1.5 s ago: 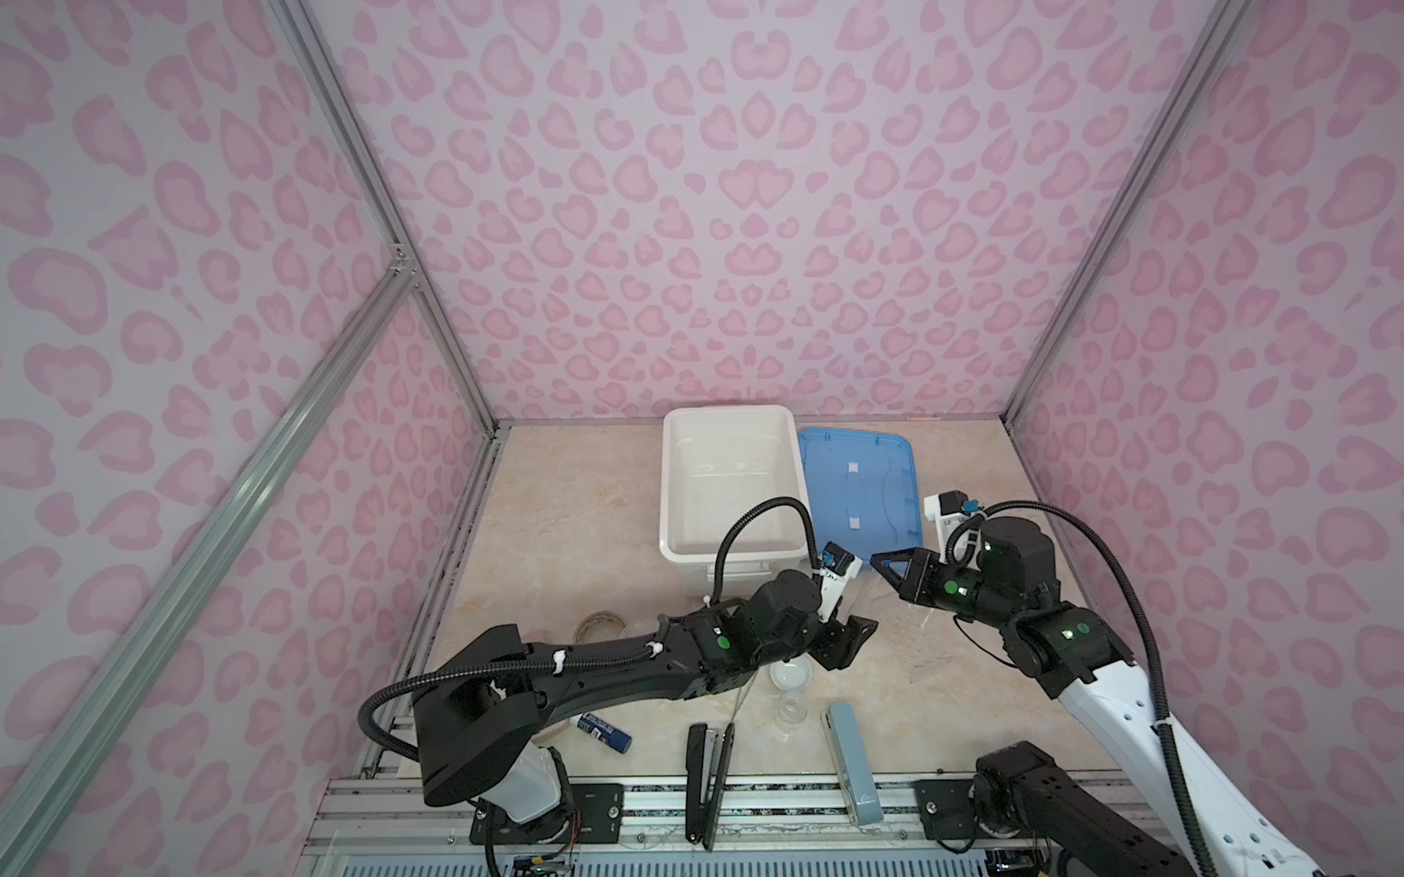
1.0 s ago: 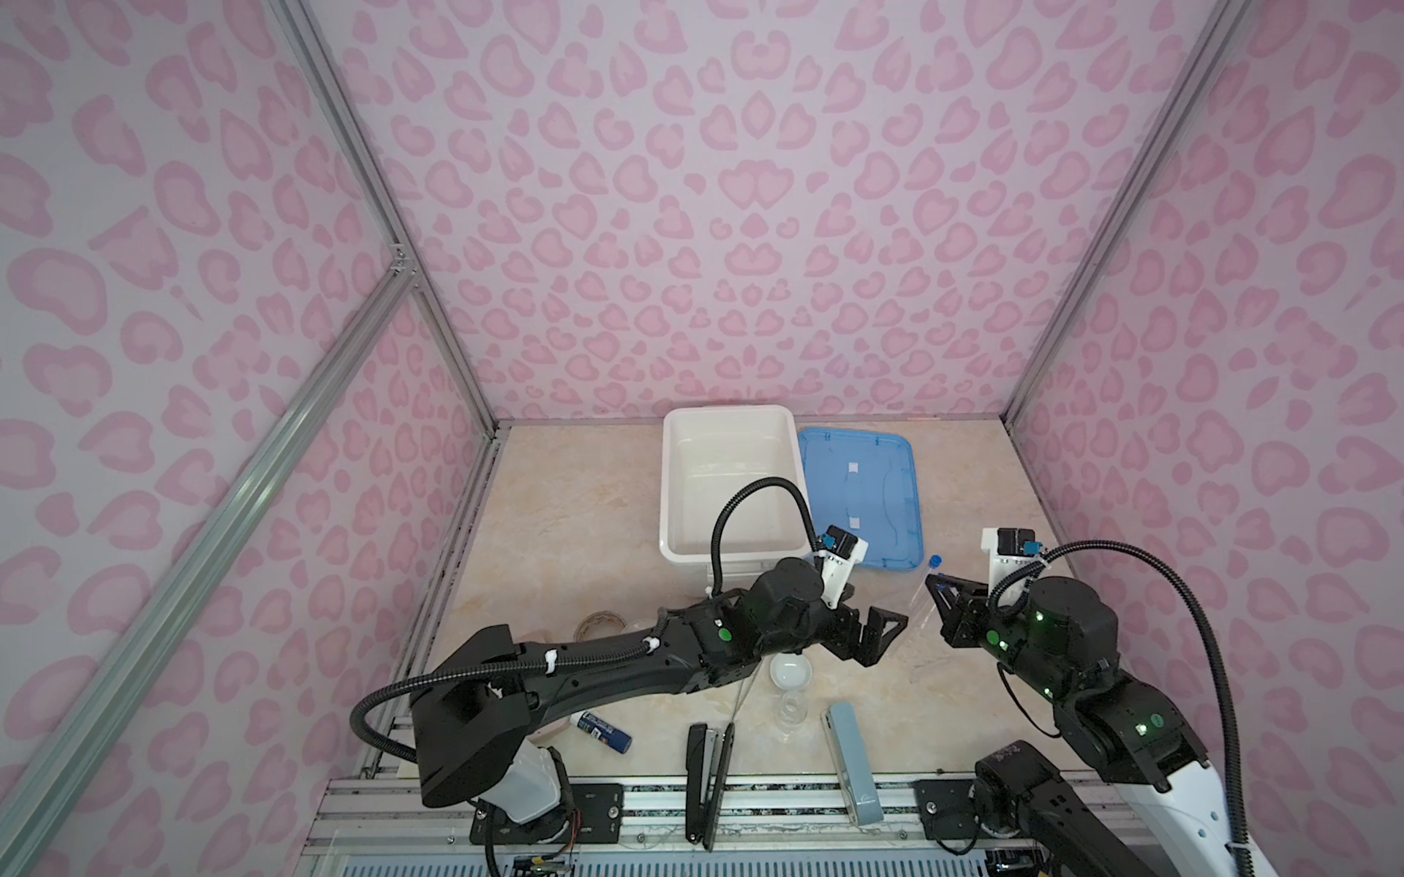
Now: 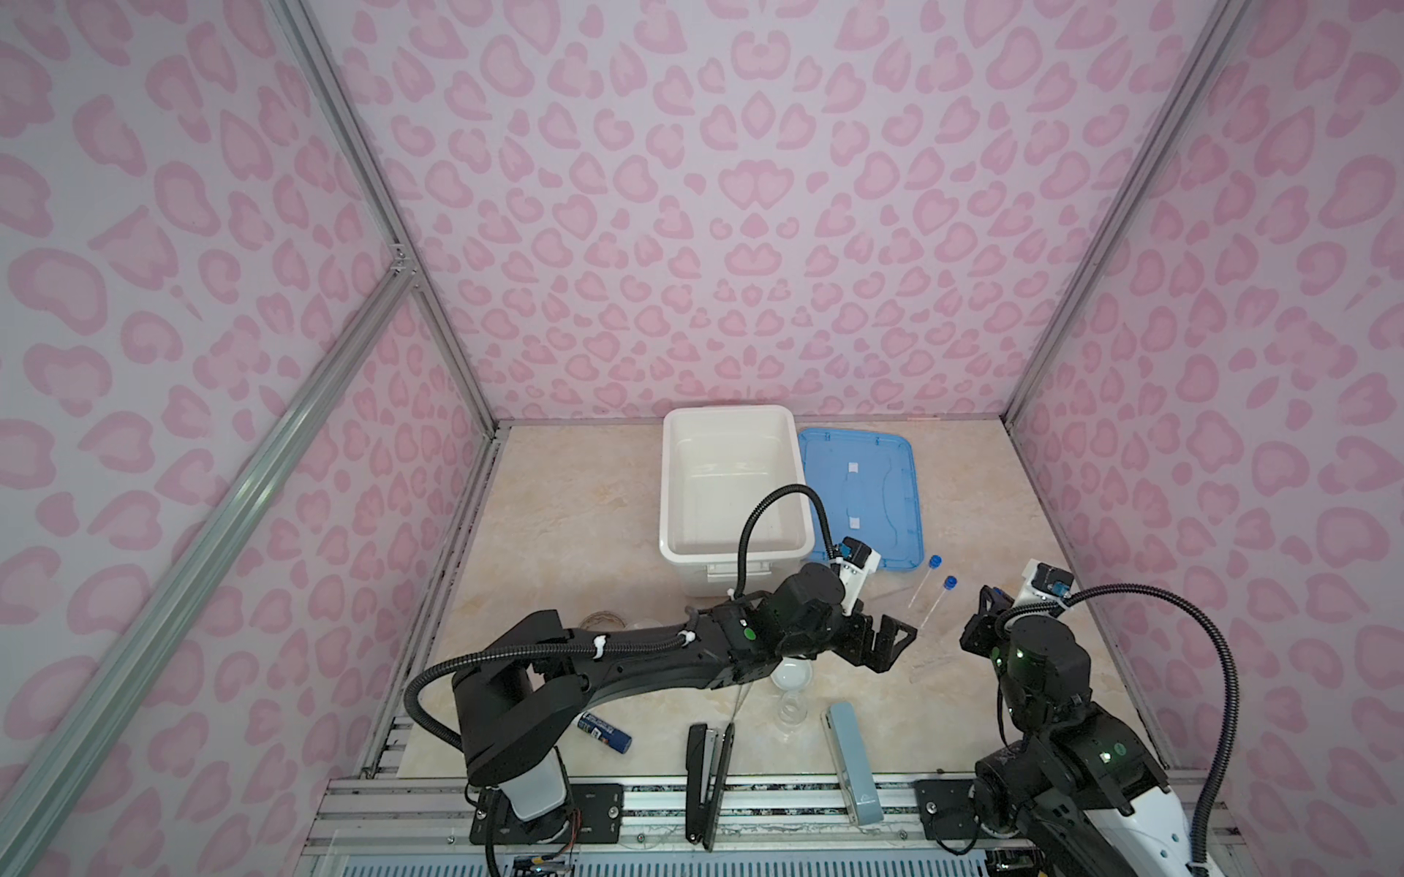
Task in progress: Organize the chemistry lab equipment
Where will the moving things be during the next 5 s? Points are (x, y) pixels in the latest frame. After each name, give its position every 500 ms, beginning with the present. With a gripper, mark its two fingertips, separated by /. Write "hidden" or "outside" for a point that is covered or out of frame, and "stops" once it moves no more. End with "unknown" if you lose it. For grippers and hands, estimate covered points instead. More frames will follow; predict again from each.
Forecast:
white plastic bin: (735, 498) (735, 498) (735, 498) (735, 498) (735, 498) (735, 498) (735, 498) (732, 497) (713, 496) (684, 496) (673, 500)
robot's left gripper: (866, 608)/(915, 634) (864, 612)/(913, 638) (864, 613)/(913, 638) (855, 612)/(906, 636) (833, 548)/(889, 573) (670, 459)/(729, 455) (640, 469)/(672, 464) (656, 478)/(675, 475) (640, 488)/(649, 485) (607, 515)/(614, 509) (591, 533)/(631, 493)
robot's right gripper: (984, 589)/(993, 592) (980, 591)/(989, 594) (975, 592)/(983, 595) (949, 596)/(973, 603) (968, 563)/(1029, 589) (904, 510)/(970, 511) (846, 513)/(906, 503) (837, 517)/(896, 505) (833, 517)/(891, 504) (821, 526)/(879, 513) (821, 527)/(879, 514)

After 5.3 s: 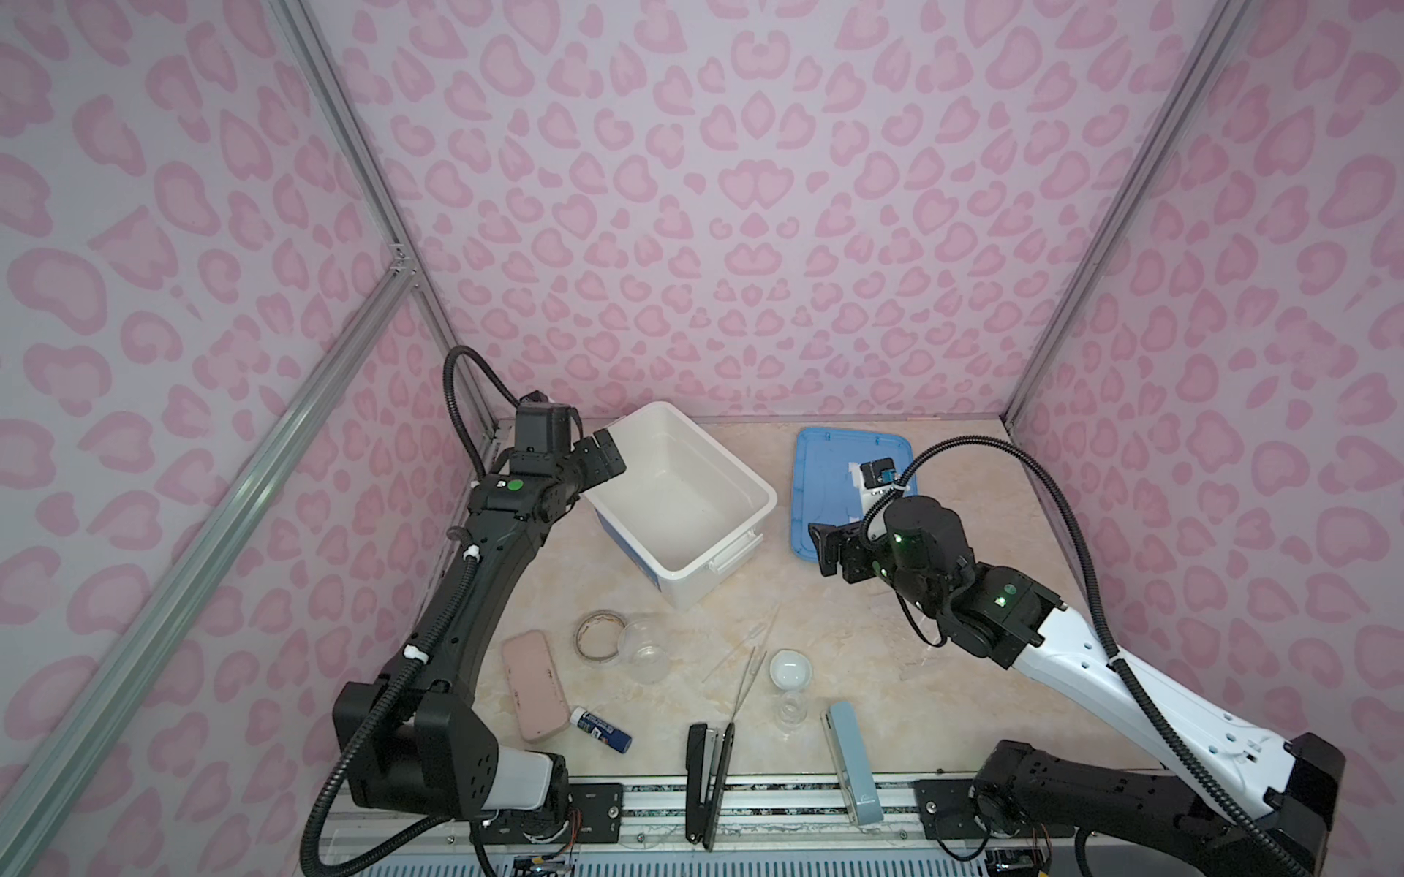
robot's left gripper: (562, 472)/(613, 448) (585, 412)/(635, 413) (603, 429)/(638, 435) (602, 436)/(630, 442) (594, 446)/(616, 450) (589, 472)/(607, 473) (592, 491)/(608, 490) (595, 503)/(605, 503) (595, 512)/(602, 512) (584, 513)/(620, 512) (573, 492)/(631, 481)
robot's right gripper: (811, 527)/(868, 512) (776, 521)/(828, 501) (784, 535)/(836, 513) (790, 538)/(842, 517) (793, 540)/(844, 519) (794, 539)/(844, 519) (797, 537)/(844, 517) (801, 541)/(849, 522) (804, 546)/(852, 527) stops

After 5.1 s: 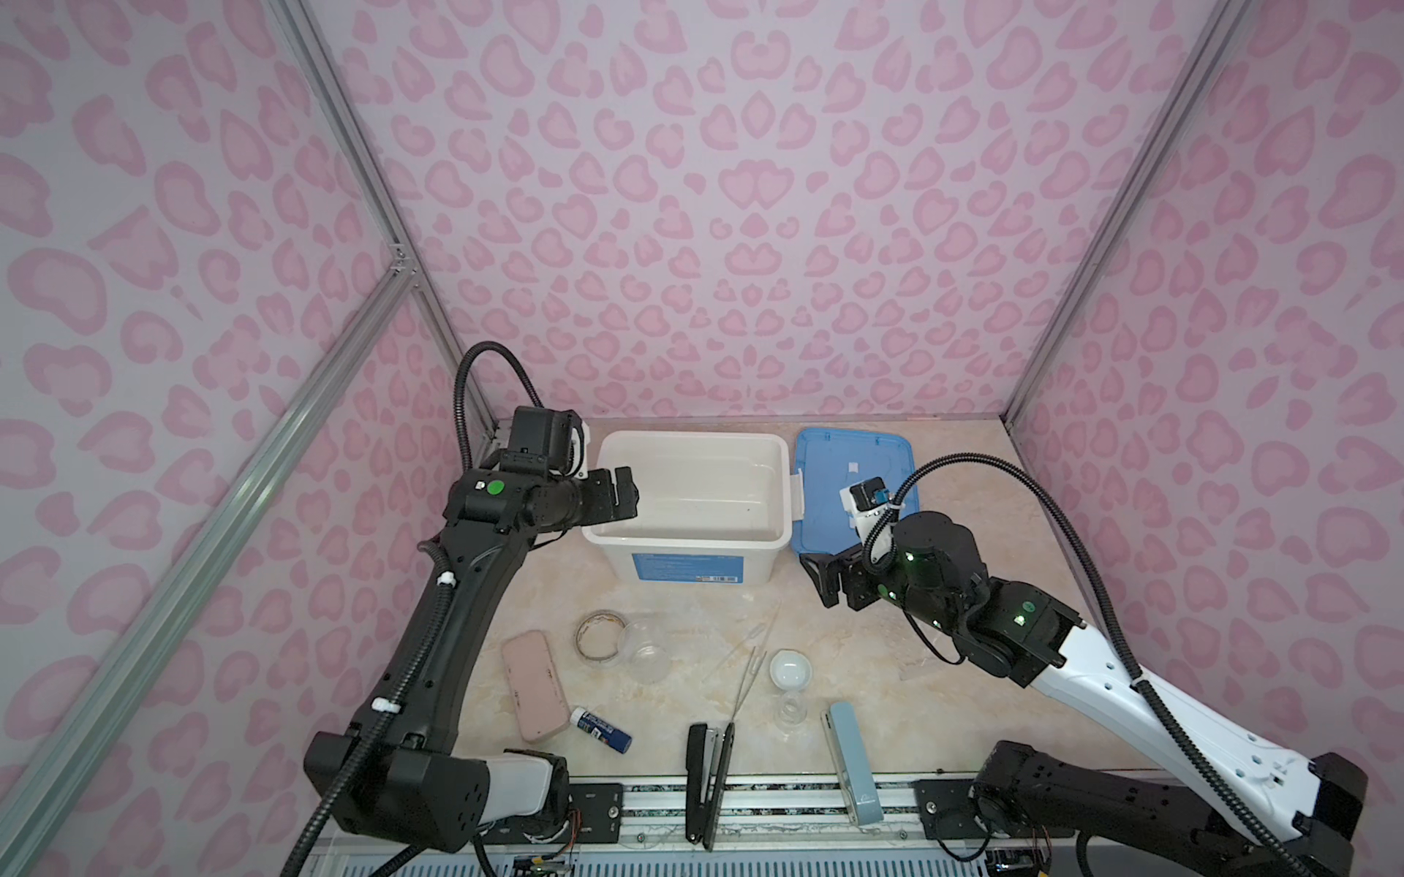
robot's left gripper: (576, 506)/(635, 494) (579, 595)/(634, 572) (605, 650)/(661, 628) (619, 656)/(669, 623) (633, 639)/(683, 610) (634, 633)/(690, 623) (630, 634)/(686, 630) (639, 627)/(683, 622) (630, 618)/(672, 611) (625, 499)/(670, 492) (609, 473)/(647, 466)
robot's right gripper: (802, 556)/(856, 531) (790, 574)/(845, 546) (783, 579)/(840, 550) (785, 585)/(841, 557) (789, 586)/(846, 558) (785, 588)/(840, 559) (779, 584)/(835, 555) (780, 583)/(836, 555) (778, 580)/(834, 552) (742, 533)/(799, 512) (710, 517)/(760, 509)

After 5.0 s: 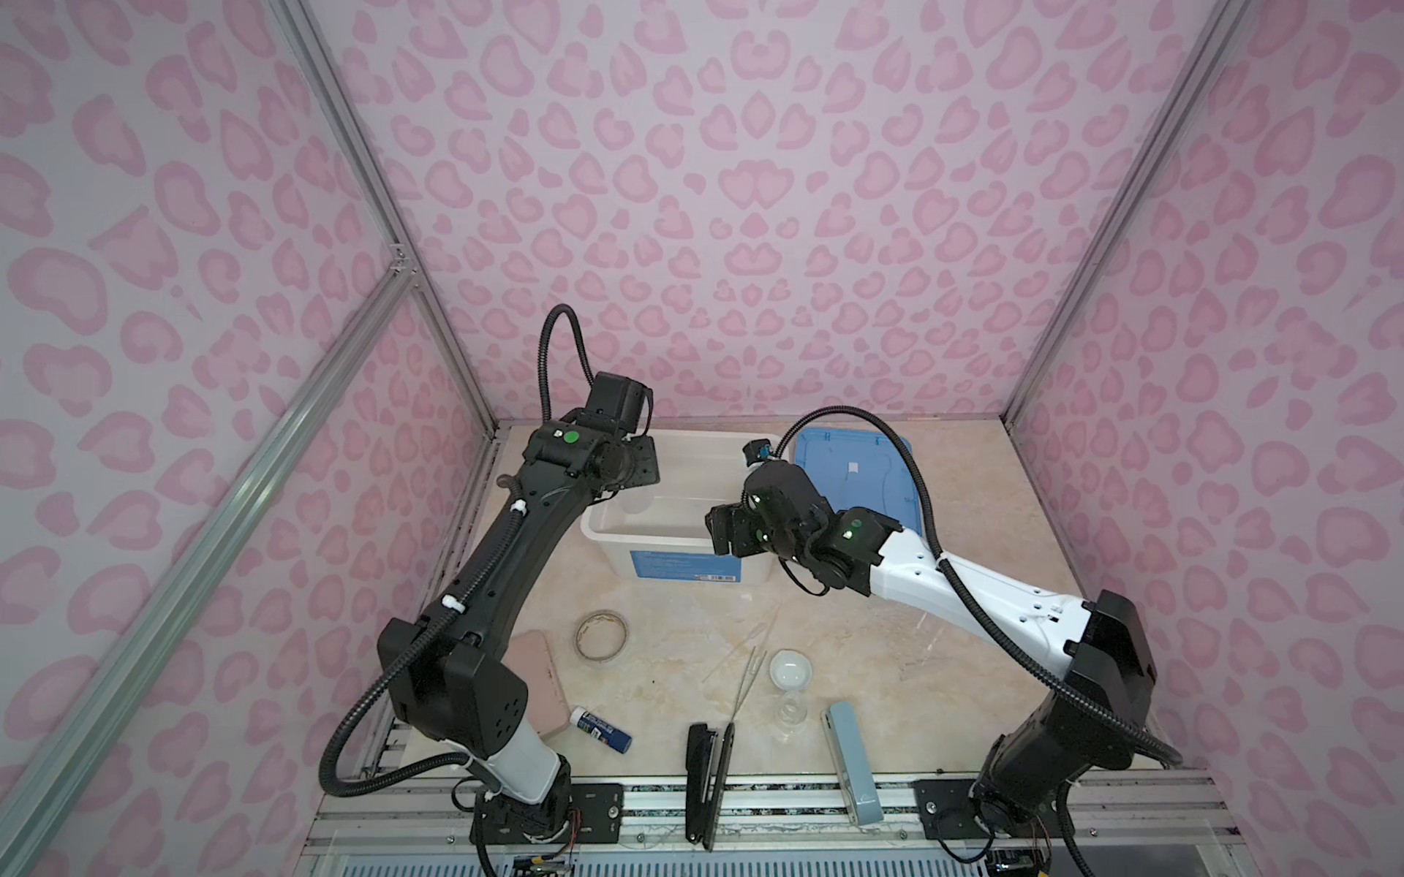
robot's left gripper: (608, 471)/(647, 464) (620, 495)/(656, 490) (630, 501)/(666, 496) (627, 506)/(666, 503) (635, 504)/(674, 501) (640, 502)/(678, 498) (629, 505)/(679, 501) (625, 478)/(679, 471) (634, 464)/(692, 460) (709, 564)/(762, 587) (749, 663)/(796, 687)
robot's right gripper: (709, 518)/(759, 509) (727, 524)/(775, 518) (715, 520)/(764, 508) (730, 516)/(780, 503) (733, 521)/(782, 509) (734, 525)/(784, 512) (735, 524)/(784, 512) (733, 522)/(789, 505) (768, 537)/(825, 514) (827, 585)/(879, 568) (840, 614)/(892, 602)

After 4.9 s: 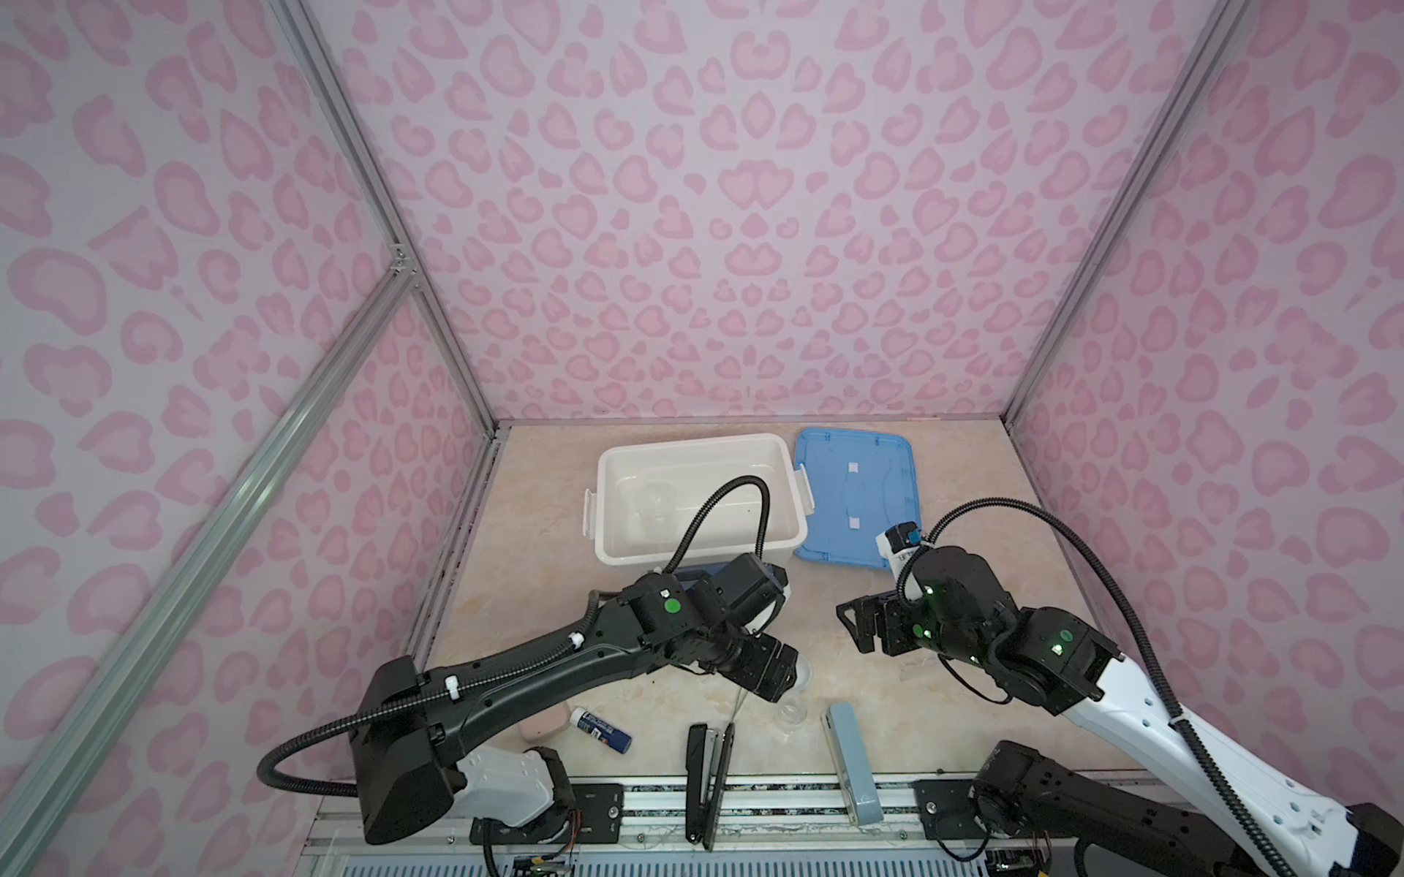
robot's left gripper: (745, 657)/(793, 681) (764, 682)/(809, 705) (773, 692)/(811, 713) (774, 701)/(806, 719) (777, 699)/(807, 717) (774, 704)/(801, 721) (770, 701)/(797, 717) (757, 615)/(787, 627) (688, 502)/(717, 506) (694, 517)/(719, 521) (680, 534)/(705, 538)
robot's right gripper: (839, 610)/(892, 597) (843, 615)/(897, 606) (848, 616)/(901, 609) (847, 618)/(900, 610) (848, 615)/(901, 608) (850, 617)/(902, 609) (853, 614)/(905, 607) (848, 588)/(897, 577) (768, 530)/(815, 514) (737, 520)/(783, 504) (731, 523)/(775, 509)

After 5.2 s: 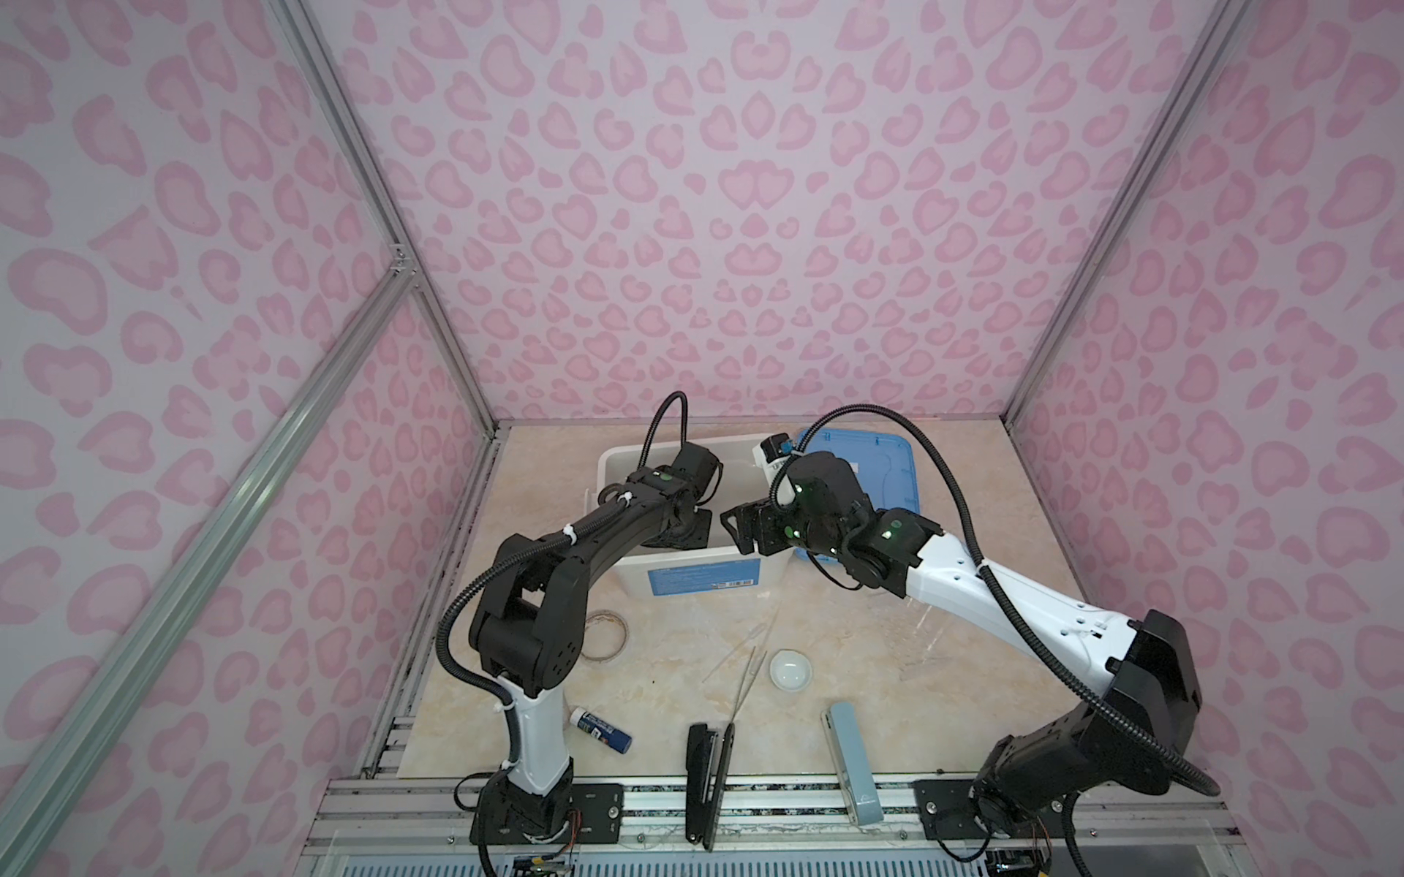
robot's left gripper: (671, 536)/(696, 540) (657, 551)/(681, 554) (655, 551)/(679, 553) (650, 543)/(687, 546) (646, 504)/(700, 505) (662, 467)/(720, 473) (706, 546)/(758, 557) (738, 635)/(797, 643) (760, 664)/(817, 670) (765, 675)/(821, 679) (777, 667)/(832, 673)
robot's right gripper: (722, 518)/(767, 504) (721, 524)/(766, 509) (721, 528)/(765, 513) (722, 528)/(767, 512) (726, 519)/(774, 502) (767, 542)/(816, 516) (823, 585)/(874, 565) (839, 599)/(897, 582) (850, 600)/(909, 588) (867, 595)/(927, 587) (872, 598)/(932, 591)

